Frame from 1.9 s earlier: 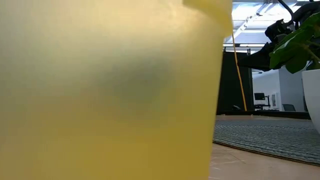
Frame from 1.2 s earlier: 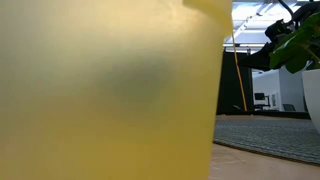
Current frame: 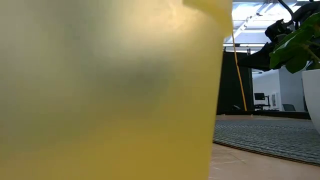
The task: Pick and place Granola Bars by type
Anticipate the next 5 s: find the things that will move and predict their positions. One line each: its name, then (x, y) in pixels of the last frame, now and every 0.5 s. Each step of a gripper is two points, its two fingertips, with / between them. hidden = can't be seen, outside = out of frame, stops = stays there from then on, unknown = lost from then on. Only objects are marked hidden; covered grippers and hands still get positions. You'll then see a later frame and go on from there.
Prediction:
translucent yellow plastic bin: (109, 89) (109, 89) (109, 89) (109, 89) (109, 89) (109, 89) (109, 89) (109, 89) (109, 89) (109, 89) (98, 90)

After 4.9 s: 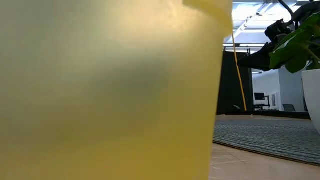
translucent yellow plastic bin: (109, 89) (55, 95) stops
left gripper: outside (3, 11)/(41, 19) outside outside outside outside outside (7, 24)/(17, 21) (37, 40)/(43, 22) (78, 17)/(107, 13) (115, 26)/(124, 32)

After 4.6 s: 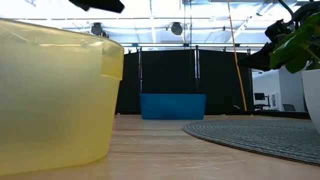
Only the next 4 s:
left gripper: (86, 10)/(122, 10) (122, 30)/(124, 37) (99, 51)/(101, 55) (82, 62)/(84, 63) (74, 64)/(76, 65) (73, 65)/(75, 66) (71, 65)/(73, 66) (68, 64)/(70, 65) (65, 64)/(67, 65)
right gripper: (238, 62)/(238, 64) (238, 62)/(238, 64) (238, 62)/(238, 65) (240, 55)/(241, 59) (242, 47)/(242, 53) stops

